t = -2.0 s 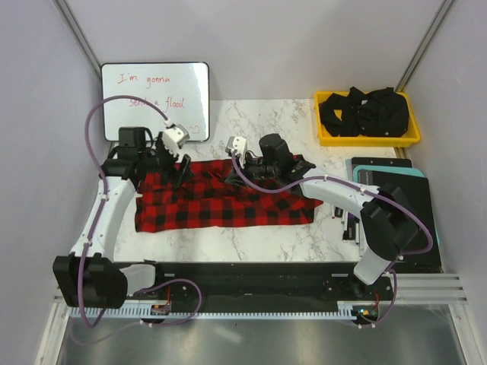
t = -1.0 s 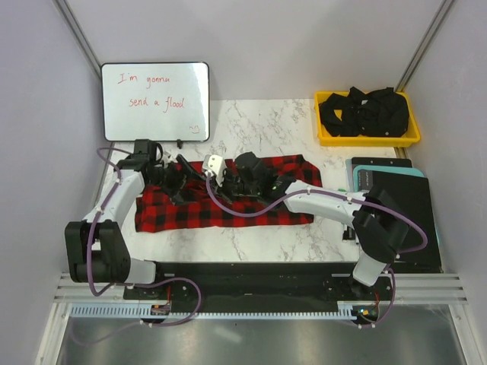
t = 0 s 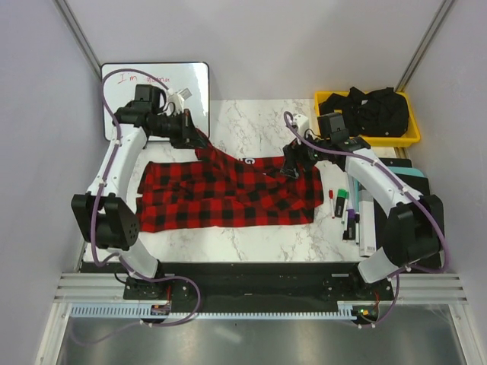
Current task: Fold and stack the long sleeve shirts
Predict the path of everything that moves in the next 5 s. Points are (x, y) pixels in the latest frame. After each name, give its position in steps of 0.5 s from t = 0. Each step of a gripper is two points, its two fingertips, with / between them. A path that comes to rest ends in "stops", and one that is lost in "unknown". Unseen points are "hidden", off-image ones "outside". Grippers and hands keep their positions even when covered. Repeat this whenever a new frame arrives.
red and black plaid shirt: (228, 191) (228, 194) (228, 194) (228, 194) (220, 188) (227, 190) (240, 193) (238, 189) (240, 186) (252, 185) (258, 184)
robot's left gripper: (207, 147)/(207, 147) (179, 172)/(179, 172) (164, 179)/(166, 179) (153, 176)/(163, 178) (155, 183)/(163, 187) (179, 202)/(183, 210) (224, 223)/(223, 231) (204, 173)/(212, 196) (202, 194)/(211, 207) (217, 211)/(220, 224) (239, 205)/(245, 218)
robot's right gripper: (281, 172)/(293, 160) (282, 187)/(289, 181) (284, 190)/(288, 187) (281, 197)/(284, 194) (271, 178)/(273, 176) (291, 153)/(296, 148) (291, 178)/(295, 175) (281, 159)/(284, 157) (264, 145)/(267, 140) (272, 152)/(276, 149) (285, 158)/(289, 156)

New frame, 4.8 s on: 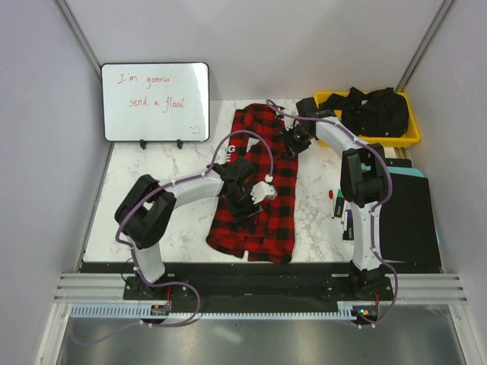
robot's left gripper: (242, 213)/(246, 226) (228, 211)/(233, 224) (239, 221)/(240, 237) (260, 219)/(259, 238) (260, 227)/(260, 230) (269, 212)/(267, 228) (271, 217)/(269, 235) (268, 226)/(267, 235) (267, 225)/(267, 225) (256, 201)/(256, 201) (249, 195)/(249, 195)
robot's right gripper: (286, 157)/(290, 155) (285, 174)/(288, 172) (277, 204)/(280, 203) (274, 212)/(278, 211) (277, 208)/(281, 208) (278, 209)/(283, 208) (280, 210)/(284, 210) (280, 212)/(284, 212) (281, 213)/(284, 213) (282, 211)/(286, 209) (271, 234)/(270, 223)

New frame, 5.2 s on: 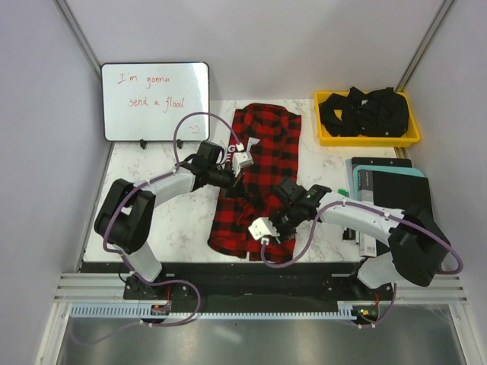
robot's left gripper: (249, 196)/(249, 196) (249, 197)/(249, 197) (248, 197)/(248, 197) (248, 197)/(248, 197) (249, 198)/(249, 198) (249, 198)/(249, 198) (248, 199)/(248, 199) (249, 197)/(249, 197) (252, 200)/(252, 200) (251, 211)/(254, 217) (235, 204)/(239, 208)
robot's right gripper: (272, 243)/(267, 235) (273, 242)/(266, 237) (270, 236)/(265, 233) (268, 234)/(264, 231) (267, 233)/(267, 233) (263, 231)/(263, 231) (253, 230)/(253, 230) (251, 229)/(249, 227) (266, 207)/(264, 202) (281, 182)/(282, 178) (272, 178)/(273, 177)

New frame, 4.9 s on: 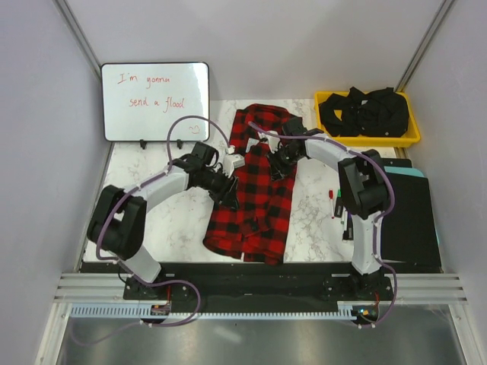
red and black plaid shirt: (256, 185) (256, 170) (256, 169) (256, 169) (257, 169) (257, 168) (256, 177) (257, 173) (258, 161) (258, 157) (258, 156)
robot's left gripper: (235, 203)/(240, 207) (241, 201)/(245, 202) (236, 179)/(243, 192) (227, 203)/(225, 228) (224, 220)/(219, 240) (227, 226)/(226, 229) (231, 236)/(231, 236) (229, 216)/(229, 216) (243, 163)/(243, 163) (240, 159)/(240, 159) (234, 151)/(234, 151)
robot's right gripper: (272, 180)/(274, 178) (269, 157)/(270, 156) (274, 154)/(285, 138) (291, 228)/(284, 203) (292, 248)/(283, 232) (280, 230)/(279, 227) (281, 240)/(281, 240) (284, 216)/(284, 216) (279, 168)/(279, 168) (278, 164)/(278, 164) (279, 156)/(279, 156)

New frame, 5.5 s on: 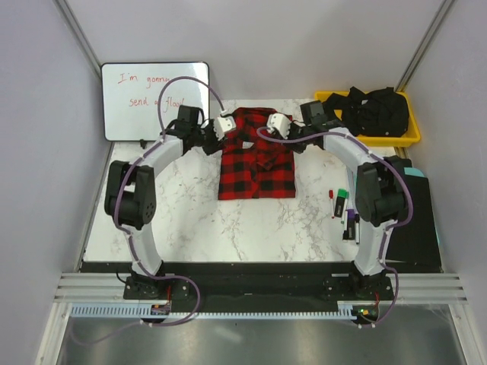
red and black plaid shirt: (257, 154) (257, 154) (257, 154) (257, 153) (257, 154) (257, 162) (257, 174) (257, 177) (257, 177) (257, 175) (258, 171)
robot's left gripper: (225, 143)/(227, 147) (239, 165)/(240, 168) (239, 167)/(241, 169) (238, 161)/(243, 166) (239, 160)/(244, 161) (235, 185)/(240, 185) (233, 200)/(238, 200) (234, 192)/(240, 192) (233, 185)/(240, 187) (234, 191)/(242, 192) (239, 181)/(245, 182)
robot's right gripper: (286, 148)/(287, 143) (270, 173)/(270, 173) (267, 167)/(267, 166) (264, 155)/(267, 151) (271, 154)/(274, 152) (274, 192)/(277, 191) (273, 193)/(276, 192) (262, 169)/(267, 169) (268, 173)/(273, 172) (280, 217)/(284, 217) (279, 206)/(283, 206)

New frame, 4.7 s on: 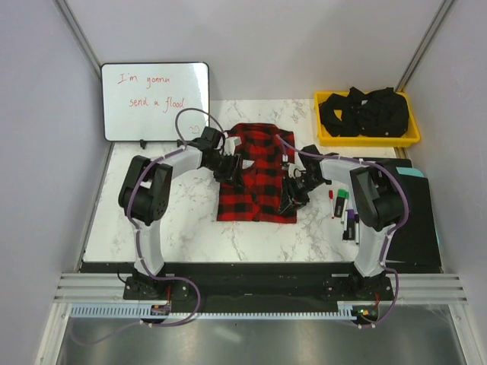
red and black plaid shirt: (257, 173) (259, 170) (259, 171) (259, 171) (259, 171) (259, 171) (257, 182) (255, 195) (253, 190) stops
robot's left gripper: (236, 185)/(244, 185) (242, 192)/(247, 193) (245, 221)/(251, 215) (235, 205)/(240, 207) (241, 220)/(242, 233) (254, 216)/(254, 227) (251, 225)/(251, 225) (251, 239)/(249, 252) (246, 249)/(244, 262) (251, 248)/(248, 261) (251, 240)/(249, 255)
robot's right gripper: (279, 212)/(283, 213) (268, 199)/(272, 199) (262, 218)/(266, 220) (273, 213)/(277, 215) (250, 171)/(253, 170) (250, 179)/(253, 177) (248, 188)/(251, 186) (246, 206)/(249, 203) (248, 200)/(251, 198) (248, 196)/(251, 194) (248, 196)/(251, 194)

